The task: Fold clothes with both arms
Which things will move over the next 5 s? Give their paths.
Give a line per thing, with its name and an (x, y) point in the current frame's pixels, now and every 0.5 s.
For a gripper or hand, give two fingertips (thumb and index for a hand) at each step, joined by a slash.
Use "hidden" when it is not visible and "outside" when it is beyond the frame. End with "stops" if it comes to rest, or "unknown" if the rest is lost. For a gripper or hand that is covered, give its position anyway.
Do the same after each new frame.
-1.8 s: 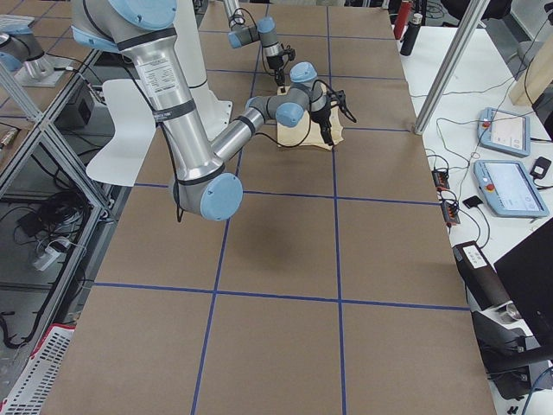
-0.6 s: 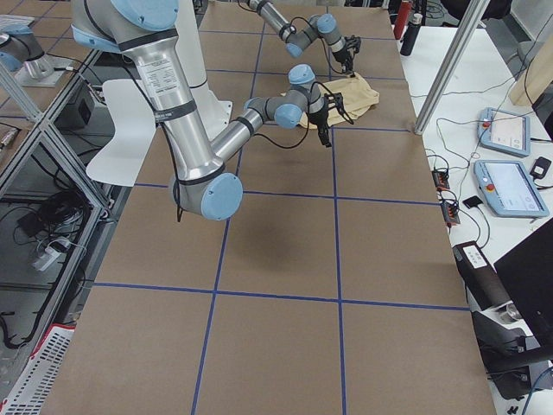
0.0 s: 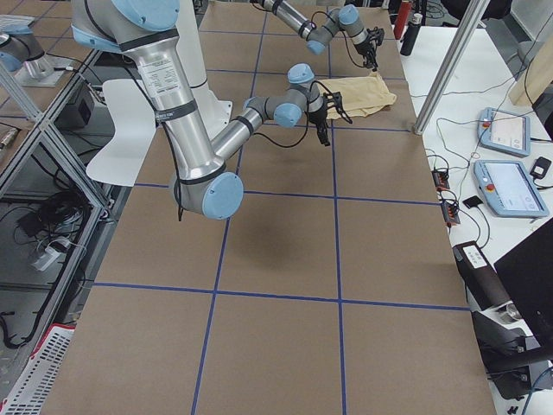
pale yellow shirt: (349, 96) (349, 96) (349, 96) (349, 96) (349, 96) (349, 96) (344, 100) (332, 108) (321, 117) (314, 122) (314, 122)
robot's left gripper: (375, 69)/(374, 72) (368, 60)/(363, 71) (365, 57)/(360, 68) stops
robot's right gripper: (326, 128)/(328, 145) (332, 109)/(330, 124) (335, 99)/(332, 112) (334, 110)/(333, 117) (336, 114)/(335, 120) (334, 115)/(333, 119) (330, 113)/(330, 113) (307, 124)/(306, 124) (291, 136)/(291, 136) (300, 120)/(300, 130) (314, 85)/(317, 102)

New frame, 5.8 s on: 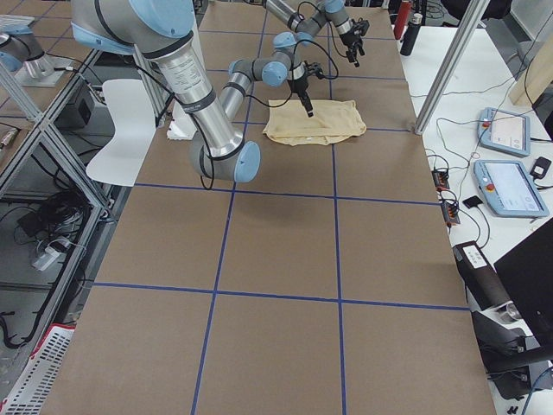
robot's right gripper: (304, 107)/(310, 117) (296, 119)/(304, 126) (286, 125)/(292, 130) (279, 129)/(285, 133) (280, 132)/(285, 135) (281, 137)/(281, 137) (272, 143)/(272, 143) (281, 133)/(288, 141) (312, 129)/(320, 136) (322, 129)/(330, 136) (324, 132)/(332, 139)

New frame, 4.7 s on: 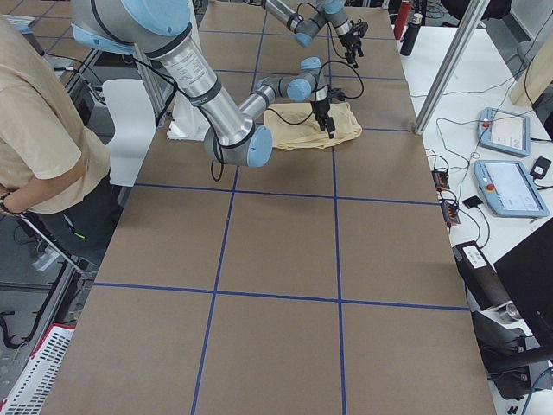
human hand on the left: outside outside (1, 214)/(2, 220) (1, 216)/(2, 222) (1, 221)/(2, 227) (1, 223)/(2, 229) (2, 225)/(3, 231) (2, 227)/(3, 234) (3, 230)/(4, 236) stops
robot's left gripper: (361, 58)/(356, 69) (361, 58)/(356, 69) (361, 59)/(356, 69) (360, 59)/(355, 70) (347, 61)/(343, 69) (305, 74)/(303, 79) (277, 90)/(277, 96) (273, 97)/(273, 103) (270, 101)/(269, 106) (267, 103)/(267, 108) (266, 104)/(265, 109)
robot's right gripper: (323, 131)/(331, 138) (324, 134)/(332, 141) (330, 140)/(339, 145) (339, 149)/(350, 155) (325, 128)/(333, 141) (305, 122)/(307, 138) (301, 122)/(301, 139) stops

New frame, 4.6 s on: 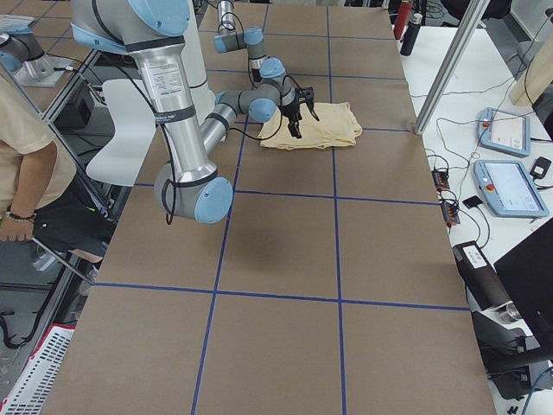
robot's right gripper: (300, 121)/(300, 138) (300, 121)/(299, 138) (299, 121)/(299, 138) (299, 121)/(298, 138) (298, 121)/(298, 138) (299, 122)/(298, 139) (297, 121)/(297, 138) (284, 122)/(280, 138) (276, 130)/(270, 145) (280, 130)/(275, 144) (280, 134)/(277, 144)

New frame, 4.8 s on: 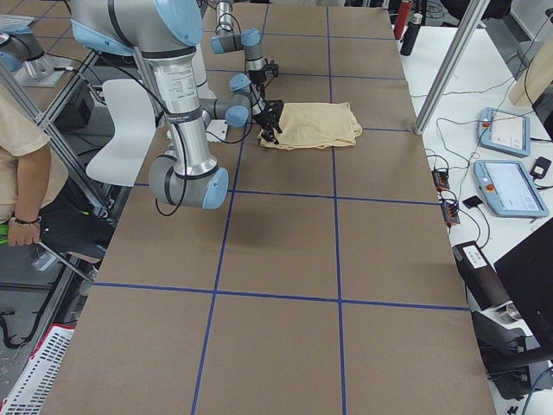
pale yellow shirt: (309, 125) (309, 125) (309, 125) (310, 125) (310, 124) (305, 122) (298, 122) (292, 123) (299, 123) (305, 124) (307, 125)
human hand on the left: (10, 237)/(12, 245) (15, 234)/(17, 242) (20, 231)/(22, 238) (20, 225)/(23, 231) (20, 219)/(23, 226) (19, 219)/(23, 225) (17, 219)/(21, 225) (16, 219)/(19, 226) stops
robot's left gripper: (264, 108)/(264, 108) (264, 108)/(264, 108) (264, 108)/(264, 108) (264, 108)/(264, 108) (263, 108)/(263, 108) (262, 102)/(262, 102) (255, 82)/(255, 83) (270, 80)/(270, 80) (305, 81)/(305, 81) (319, 88)/(319, 88) (327, 90)/(326, 93)
robot's right gripper: (280, 134)/(277, 144) (280, 134)/(277, 144) (279, 135)/(276, 144) (277, 138)/(276, 140) (277, 134)/(277, 135) (273, 122)/(272, 123) (254, 109)/(254, 109) (270, 111)/(270, 111) (299, 112)/(299, 113) (320, 119)/(319, 120) (333, 121)/(332, 125)

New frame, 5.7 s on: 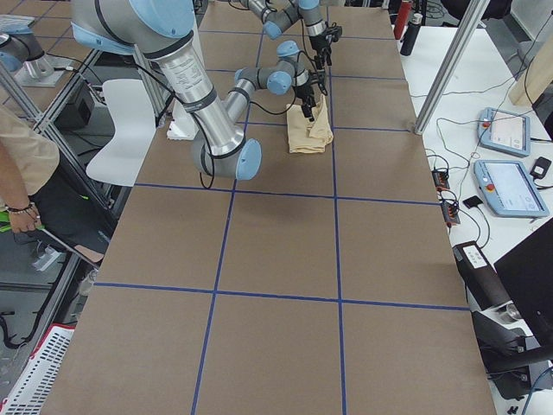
human hand on the left: (13, 225)/(16, 232) (15, 223)/(19, 230) (14, 225)/(17, 232) (11, 227)/(15, 234) (18, 231)/(22, 238) (25, 235)/(29, 243) (31, 238)/(37, 247) (29, 237)/(34, 246) (25, 235)/(30, 245) (23, 233)/(28, 245) outside
robot's left gripper: (329, 67)/(324, 77) (329, 67)/(324, 76) (329, 66)/(323, 76) (329, 66)/(323, 76) (327, 62)/(321, 71) (329, 30)/(320, 39) outside outside outside outside outside
robot's right gripper: (315, 108)/(313, 121) (301, 118)/(299, 128) (315, 124)/(314, 132) (341, 128)/(341, 136) (356, 115)/(357, 127) (352, 109)/(355, 124) (341, 149)/(349, 168) (313, 213)/(321, 237) (301, 227)/(307, 253) (296, 222)/(303, 249) (288, 234)/(292, 261)

